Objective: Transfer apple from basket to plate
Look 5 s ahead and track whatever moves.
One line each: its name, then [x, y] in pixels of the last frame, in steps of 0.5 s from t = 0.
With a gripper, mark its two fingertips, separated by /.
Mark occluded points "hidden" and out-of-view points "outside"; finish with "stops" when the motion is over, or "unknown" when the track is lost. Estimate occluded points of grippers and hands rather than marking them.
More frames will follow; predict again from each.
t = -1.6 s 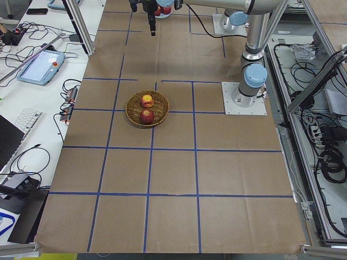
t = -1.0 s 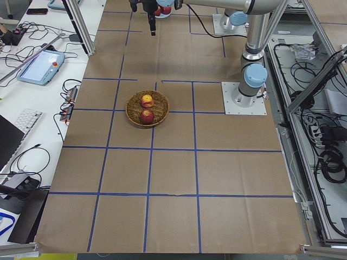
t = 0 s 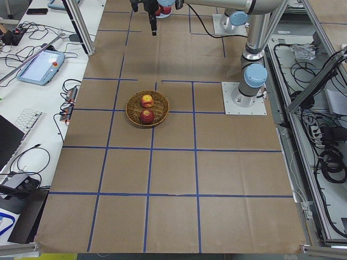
red-yellow apple: [147, 101] [147, 101] [147, 101] [147, 101] [147, 101] [146, 101] [145, 100] [144, 97] [146, 76] [149, 59] [155, 52]
robot's left gripper: [155, 35]/[153, 25] [154, 44]/[152, 34] [155, 72]/[151, 61] [149, 91]/[147, 80] [145, 101]/[144, 90] [147, 107]/[147, 95] [149, 107]/[149, 97] [144, 103]/[144, 97] [143, 85]/[143, 79] [151, 62]/[151, 57] [157, 54]/[157, 49]

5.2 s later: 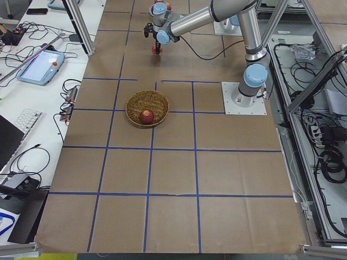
robot's left gripper: [158, 54]/[158, 49] [158, 55]/[159, 49] [157, 54]/[158, 47] [151, 48]/[151, 39] [152, 45]/[152, 35] [156, 44]/[157, 34] [158, 44]/[159, 34] [158, 43]/[158, 33] stops
robot's right gripper: outside outside outside outside outside outside outside [153, 14]/[156, 6] [151, 32]/[154, 24] [152, 42]/[154, 34] [154, 49]/[156, 41]

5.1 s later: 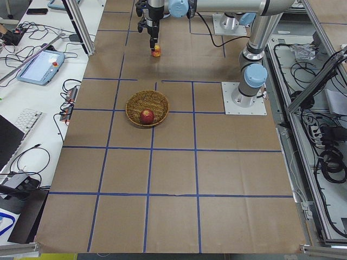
robot's right gripper: [154, 50]/[156, 42] [156, 55]/[158, 47] [155, 53]/[156, 48] [153, 33]/[155, 28] [156, 5]/[157, 0] outside outside [159, 1]/outside [160, 3]/outside outside outside

